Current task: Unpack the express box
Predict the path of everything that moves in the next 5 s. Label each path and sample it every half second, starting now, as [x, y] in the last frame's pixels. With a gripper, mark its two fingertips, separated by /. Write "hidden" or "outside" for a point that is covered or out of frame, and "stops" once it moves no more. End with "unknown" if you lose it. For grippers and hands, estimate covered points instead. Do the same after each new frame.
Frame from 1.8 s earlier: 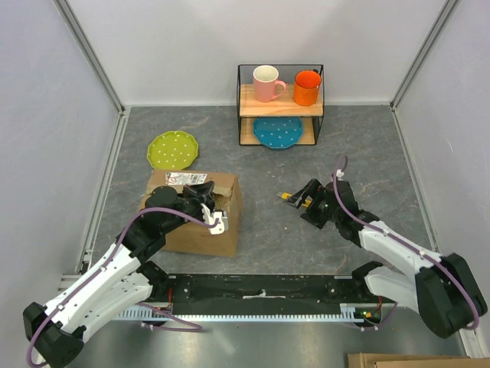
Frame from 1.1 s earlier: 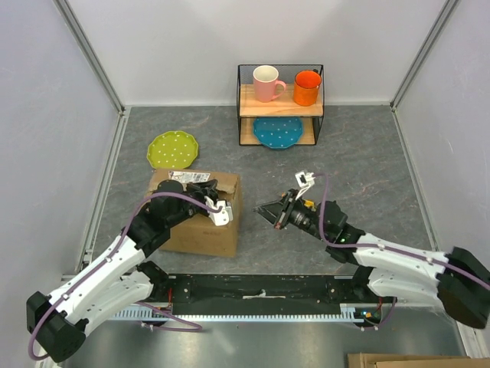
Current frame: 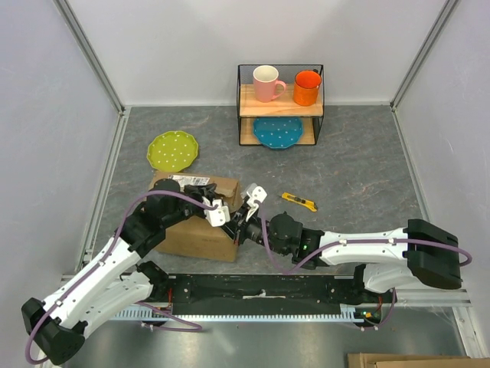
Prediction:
brown cardboard box: [195, 216] [192, 216] [189, 216] [187, 216] [186, 216] [186, 216] [186, 216] [185, 214] [184, 209] [183, 207] [195, 214]
robot's left gripper: [216, 186]/[216, 186] [214, 188]/[214, 188] [209, 186]/[210, 188] [190, 183]/[196, 198] [179, 190]/[184, 205] [176, 202]/[179, 220] [167, 190]/[171, 206] [162, 183]/[163, 188] [161, 178]/[162, 182] [160, 172]/[161, 176] [177, 185]/[180, 189]
robot's right gripper: [214, 219]/[214, 219] [204, 224]/[204, 224] [199, 223]/[199, 223] [198, 219]/[198, 219] [198, 217]/[198, 217] [198, 216]/[198, 216] [199, 217]/[199, 217] [198, 216]/[198, 216] [194, 216]/[194, 216] [195, 219]/[195, 219] [225, 216]/[225, 216]

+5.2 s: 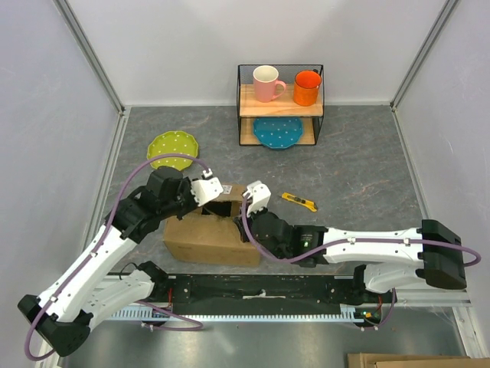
brown cardboard box: [214, 223] [215, 225] [215, 226] [212, 228] [210, 228] [208, 224] [204, 218] [209, 212] [214, 208] [215, 204] [218, 201]
robot's left gripper: [194, 195]/[196, 200] [198, 196]/[200, 200] [198, 198]/[200, 202] [188, 204]/[191, 210] [175, 210]/[180, 220] [173, 202]/[176, 207] [162, 198]/[163, 201] [160, 187]/[161, 189] [172, 181]/[173, 183] [176, 175]/[177, 176] [175, 170]/[176, 171]
robot's right gripper: [233, 217]/[233, 217] [210, 236]/[210, 236] [183, 238]/[183, 238] [181, 243]/[181, 243] [182, 238]/[182, 238] [181, 234]/[181, 234] [171, 232]/[171, 232] [172, 225]/[172, 225] [177, 230]/[177, 230] stops

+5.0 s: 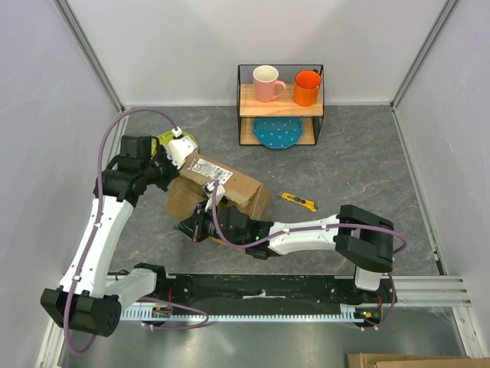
brown cardboard box: [218, 201] [211, 192] [205, 188] [204, 193] [205, 196] [204, 197] [202, 198] [202, 198] [202, 198] [202, 199] [200, 202]
yellow utility knife: [299, 202] [299, 202] [299, 202] hidden hidden hidden [298, 199] [296, 199] [294, 199] [288, 196] hidden
robot's left gripper: [175, 170]/[176, 171] [178, 179]/[179, 180] [170, 174]/[170, 174] [171, 186]/[171, 186] [170, 190]/[170, 190] [166, 192]/[166, 192] [165, 192]/[165, 192] [164, 192]/[164, 192] [164, 193]/[164, 193] [163, 193]/[163, 193] [152, 174]/[173, 196]
robot's right gripper: [178, 229]/[178, 229] [188, 233]/[189, 233] [219, 237]/[234, 223] [235, 210]/[257, 196] [286, 205]/[312, 202] [301, 202]/[323, 200] [295, 204]/[307, 201] [289, 198]/[303, 194] [291, 205]/[302, 204] [287, 199]/[287, 199] [284, 202]/[284, 202]

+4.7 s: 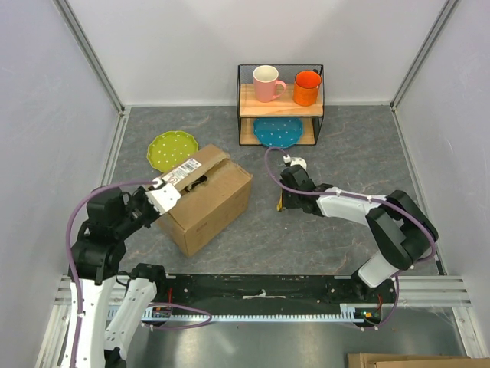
brown cardboard box: [202, 199] [199, 203] [198, 205] [198, 205] [202, 205] [212, 207] [219, 209] stops
yellow utility knife: [283, 195] hidden hidden hidden [289, 206] [287, 206] [286, 205] [287, 196] [260, 201] [225, 204] [207, 208]
robot's left gripper: [163, 193]/[164, 195] [151, 171]/[173, 194] [129, 167]/[155, 185] [106, 178]/[130, 193] [113, 187]/[135, 202] [153, 215]/[168, 234] [160, 215]/[172, 235] [155, 178]/[170, 205] [176, 168]/[187, 200] [193, 177]/[200, 203] [197, 178]/[202, 198]
robot's right gripper: [285, 200]/[285, 200] [285, 200]/[288, 199] [278, 205]/[294, 200] [285, 201]/[285, 201] [284, 200]/[284, 200] [284, 210]/[299, 208] [285, 207]/[290, 207] [291, 201]/[291, 201] [272, 198]/[272, 198] [225, 206]/[225, 206] [208, 204]/[208, 204]

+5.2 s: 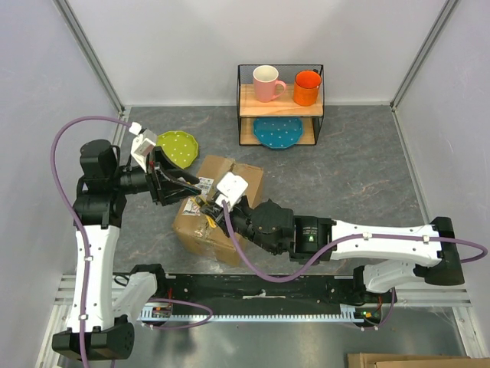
brown cardboard box: [219, 209] [219, 209] [219, 209] [219, 209] [219, 209] [219, 209] [218, 209] [214, 209] [209, 209] [208, 204] [207, 201]
yellow utility knife: [205, 210] [210, 205] [206, 199] [206, 202] [208, 205] [220, 203] [251, 207] [262, 201] [257, 193] [251, 185] [245, 166]
robot's left gripper: [199, 180]/[200, 190] [201, 187]/[201, 187] [201, 180]/[201, 181] [202, 181]/[202, 182] [204, 184]/[204, 185] [198, 167]/[199, 187] [182, 186]/[195, 210] [157, 189]/[171, 214] [151, 178]/[167, 206] [139, 209]/[151, 231] [172, 213]/[179, 239]
robot's right gripper: [205, 203]/[205, 203] [203, 206]/[211, 197] [224, 183]/[237, 165] [210, 203]/[209, 187] [195, 206]/[195, 200] [212, 202]/[213, 200] [243, 210]/[244, 210] [266, 198]/[268, 198] [254, 194]/[256, 194] [246, 185]/[248, 185] [239, 164]/[241, 164]

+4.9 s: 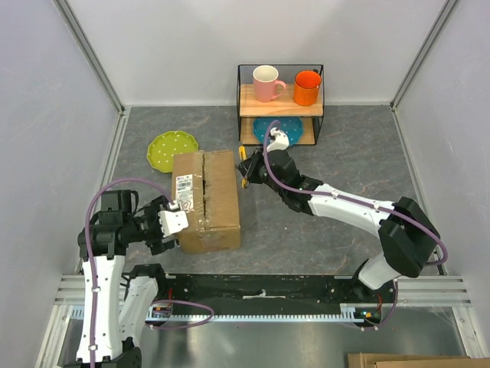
brown cardboard box: [207, 201] [207, 201] [207, 201] [207, 201] [207, 201] [207, 201] [207, 200] [210, 198] [215, 192] stops
yellow utility knife: [243, 166] [257, 166] [230, 245] [223, 264] hidden [223, 261] [233, 250] [246, 245] [255, 224] [259, 220] [275, 194]
robot's left gripper: [171, 212]/[178, 239] [166, 167]/[175, 196] [164, 159]/[181, 181] [162, 147]/[182, 167] [198, 155]/[212, 180] [196, 169]/[207, 187] [201, 176]/[204, 181] [189, 180]/[191, 200] [189, 185]/[185, 213] [213, 174]/[202, 202] [224, 174]/[208, 198]
robot's right gripper: [239, 165]/[241, 165] [250, 164]/[252, 164] [220, 255]/[221, 254] [216, 266]/[218, 265] [216, 269]/[218, 267] [227, 258]/[228, 255] [242, 245]/[243, 243] [242, 243]/[244, 242] [258, 211]/[260, 211] [251, 222]/[253, 222] [276, 188]/[278, 188]

